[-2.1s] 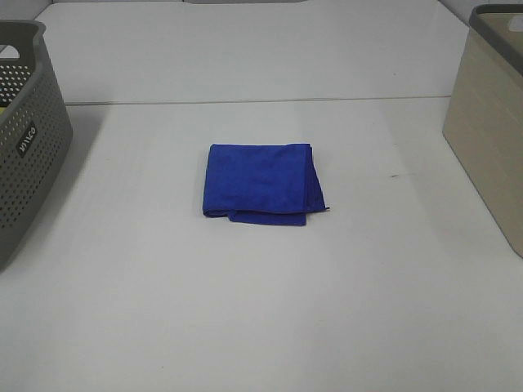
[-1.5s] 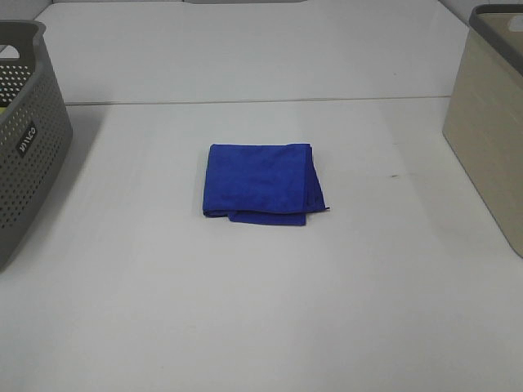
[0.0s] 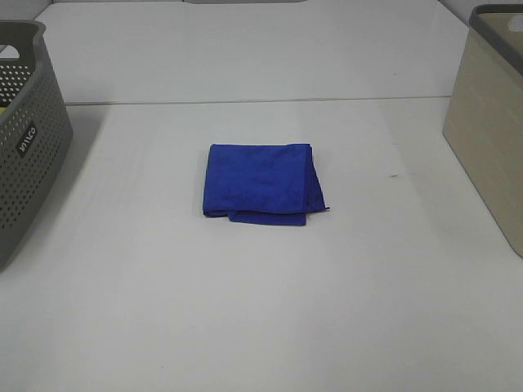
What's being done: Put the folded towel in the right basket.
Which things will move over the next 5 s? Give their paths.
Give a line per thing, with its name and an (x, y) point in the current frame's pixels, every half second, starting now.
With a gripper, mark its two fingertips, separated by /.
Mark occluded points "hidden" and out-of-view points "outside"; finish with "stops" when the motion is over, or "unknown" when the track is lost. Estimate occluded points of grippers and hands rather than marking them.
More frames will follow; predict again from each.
folded blue towel: (262, 184) (262, 184) (262, 184) (262, 184) (262, 184) (262, 184) (262, 184) (262, 184) (247, 186) (210, 190) (192, 192)
black robot gripper: outside outside outside outside outside (455, 31)/(512, 40) (304, 128)/(364, 150) (291, 147)/(346, 169) (275, 169)/(318, 186) (239, 188)/(256, 193) (221, 197)/(227, 197)

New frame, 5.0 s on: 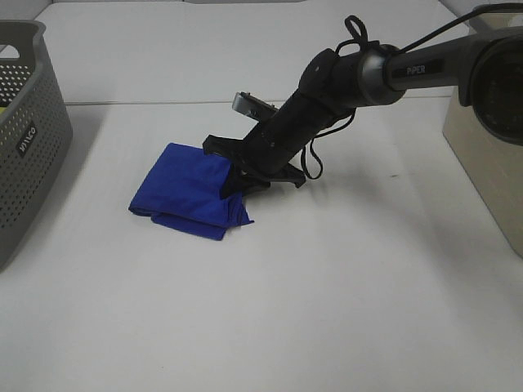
folded blue towel: (192, 192) (220, 165) (318, 106) (460, 40) hidden hidden hidden hidden hidden hidden hidden
black robot gripper: (221, 197)/(227, 197) (230, 148)/(237, 149) outside outside outside outside outside (474, 24)/(521, 29) outside outside outside

